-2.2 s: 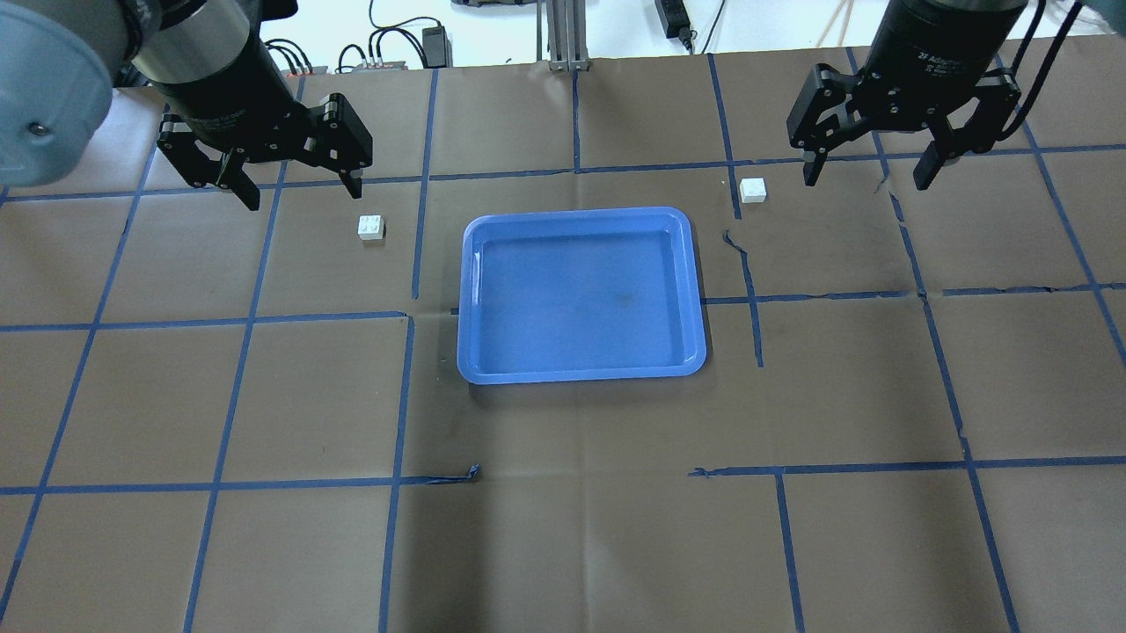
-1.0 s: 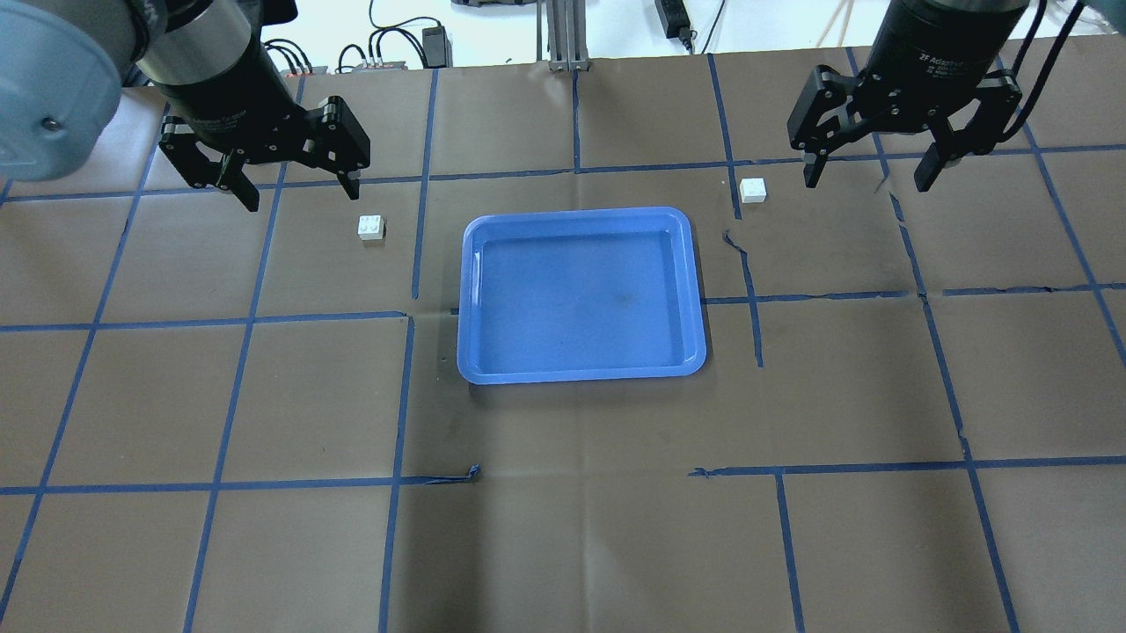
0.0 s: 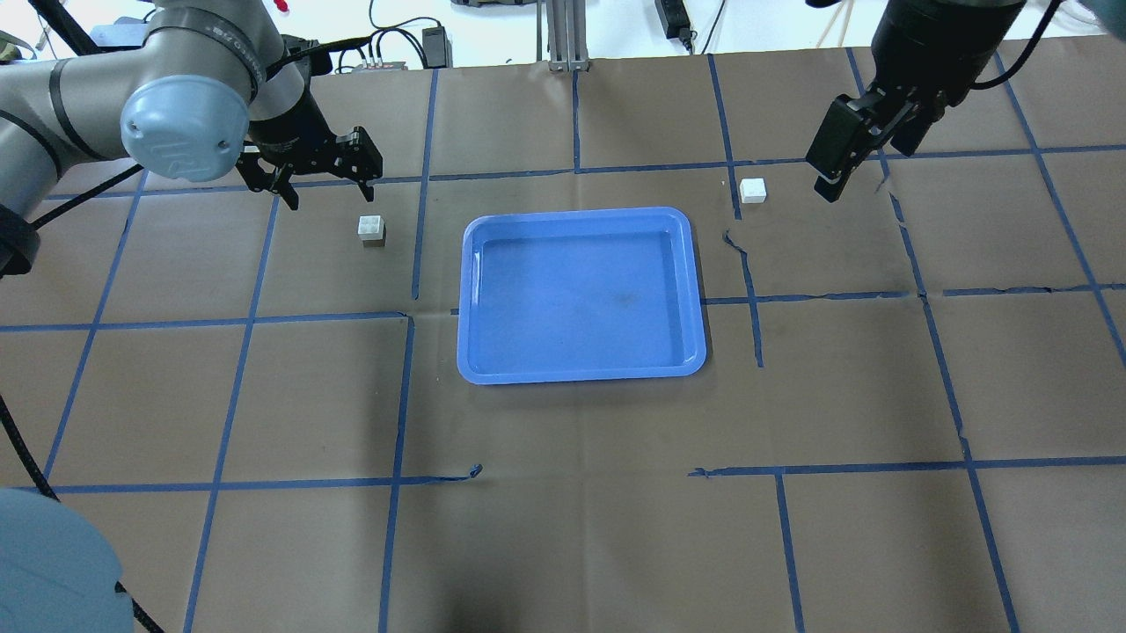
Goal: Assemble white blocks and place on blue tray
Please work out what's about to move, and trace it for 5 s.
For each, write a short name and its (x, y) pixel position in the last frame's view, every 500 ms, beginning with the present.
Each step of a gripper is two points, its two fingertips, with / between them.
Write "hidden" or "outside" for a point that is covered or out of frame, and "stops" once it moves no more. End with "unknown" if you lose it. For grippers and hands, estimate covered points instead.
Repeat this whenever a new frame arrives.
small white block: (369, 227) (369, 227) (369, 227) (369, 227) (369, 226) (368, 223) hidden (537, 241) (545, 257) (560, 289) (557, 300)
robot's left gripper: (297, 203)/(367, 195) (317, 231)/(378, 227) (332, 239)/(389, 235) (339, 231)/(393, 228) (358, 234)/(384, 232) (358, 226)/(379, 226) (382, 211)/(401, 218) (477, 214)/(488, 232) (555, 258)/(560, 279) (559, 284)/(562, 305) (543, 294)/(546, 314)
robot's right gripper: (825, 193)/(895, 152) (876, 178)/(897, 113) (916, 129)/(907, 65) (852, 86)/(841, 32) (815, 137)/(798, 89) (794, 198)/(784, 151) (773, 209)/(765, 159) (766, 219)/(755, 169) (756, 215)/(748, 167) (747, 206)/(742, 177) (748, 202)/(743, 172)

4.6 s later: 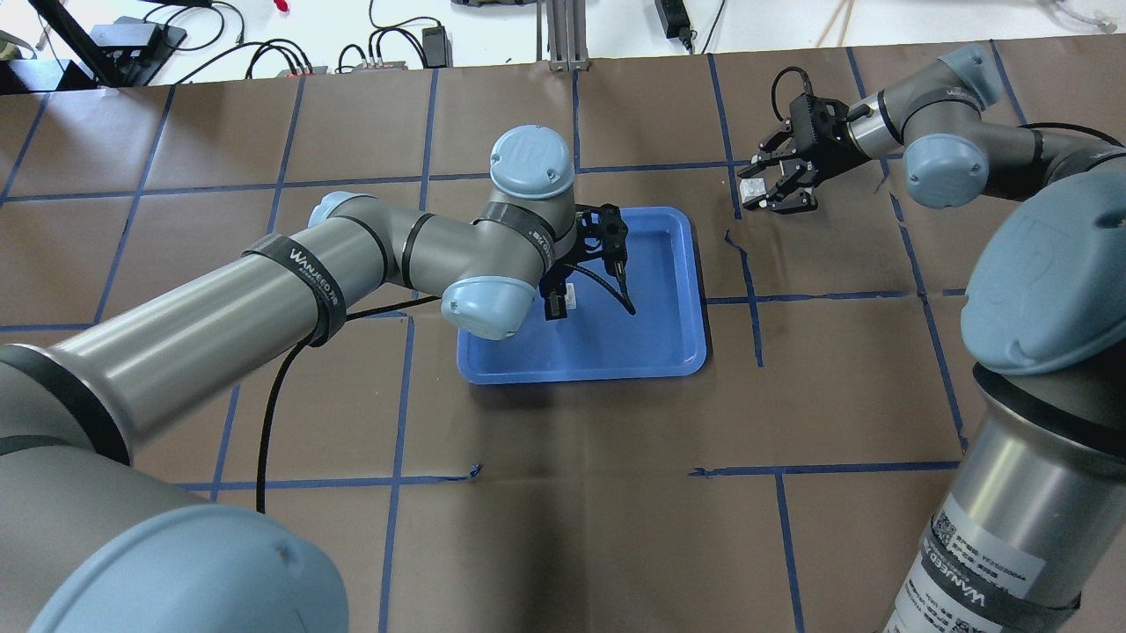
small white block: (753, 190) (753, 190) (753, 190) (753, 187) (755, 180) (756, 171) (737, 175) (674, 204) (625, 239) (601, 271) (591, 288)
robot's left gripper: (555, 287)/(557, 308) (543, 294)/(546, 314) (546, 291)/(549, 311) (551, 293)/(554, 314) (550, 288)/(554, 318) (546, 245)/(555, 301) (507, 185)/(524, 242) (413, 147)/(455, 201) (350, 164)/(423, 188) (312, 183)/(398, 179) (264, 192)/(357, 180)
robot's right gripper: (747, 206)/(742, 176) (747, 202)/(743, 172) (747, 203)/(743, 174) (746, 199)/(743, 178) (748, 191)/(745, 172) (750, 183)/(748, 163) (732, 186)/(731, 167) (669, 209)/(667, 189) (611, 253)/(611, 232) (591, 289)/(590, 268) (583, 308)/(582, 286)

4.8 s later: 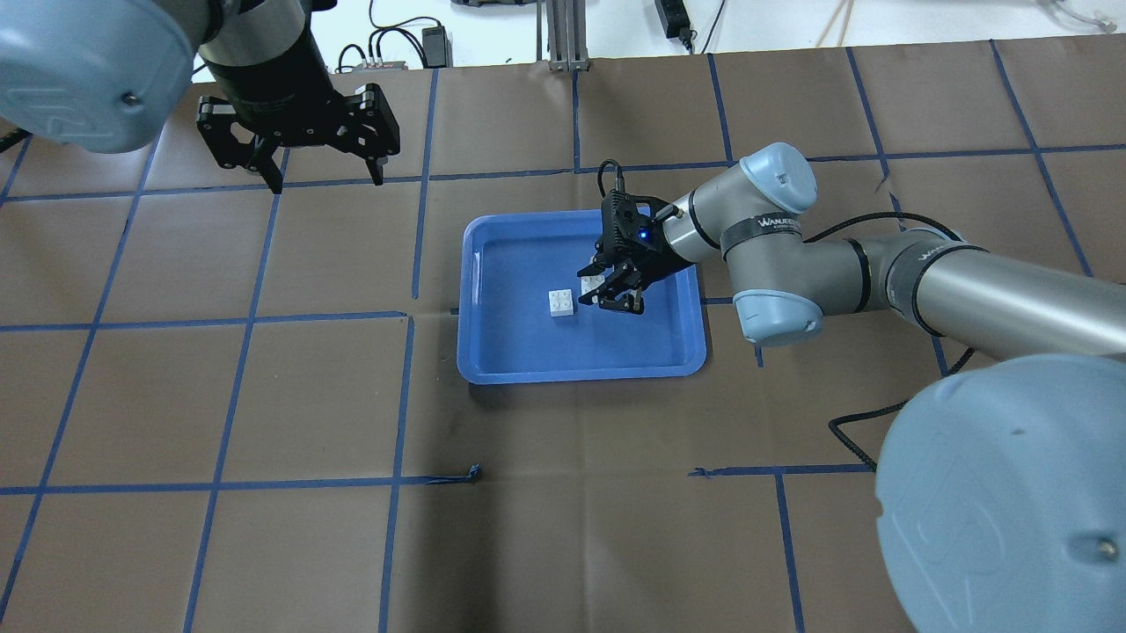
robot's left gripper: (283, 186)/(374, 178) (265, 195)/(358, 181) (277, 197)/(366, 186) (276, 196)/(365, 185) (276, 206)/(365, 195) stops

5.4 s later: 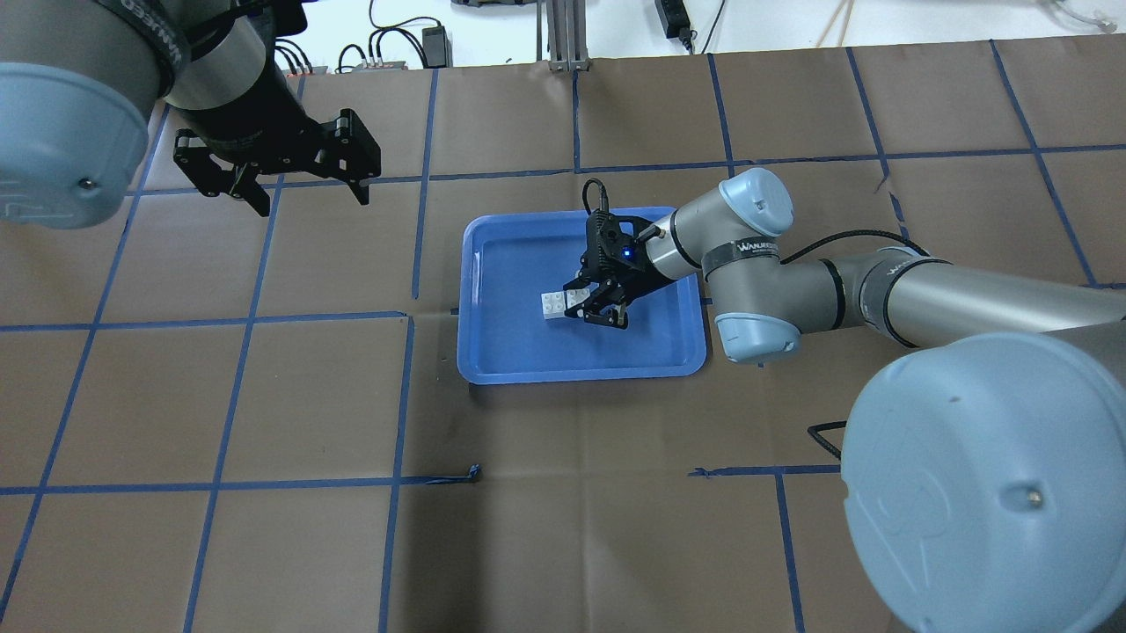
robot's right gripper: (569, 313)/(568, 291) (569, 313)/(568, 292) (569, 314)/(568, 292) (568, 314)/(567, 293) (565, 316)/(564, 295) (565, 315)/(564, 294) (564, 313)/(563, 292) (565, 314)/(564, 292) (564, 322)/(562, 283) (569, 313)/(569, 259) (599, 277)/(616, 227)

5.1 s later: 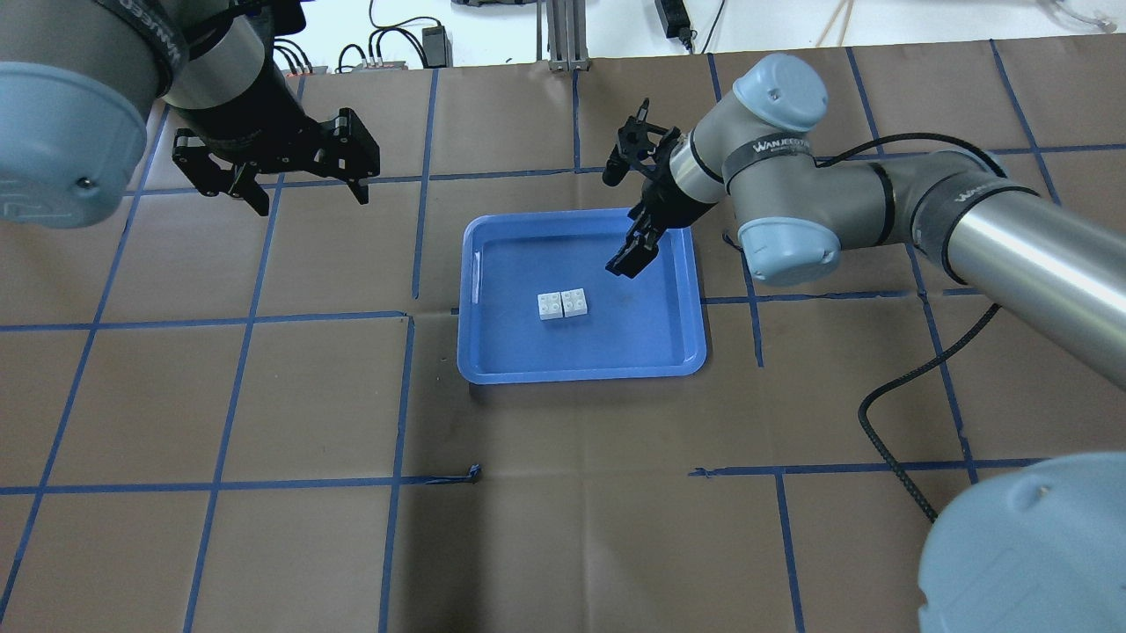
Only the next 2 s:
robot's right gripper: (612, 269)/(634, 221) (678, 228)/(726, 196) (735, 218)/(805, 203) (756, 215)/(838, 217) (802, 198)/(899, 200)

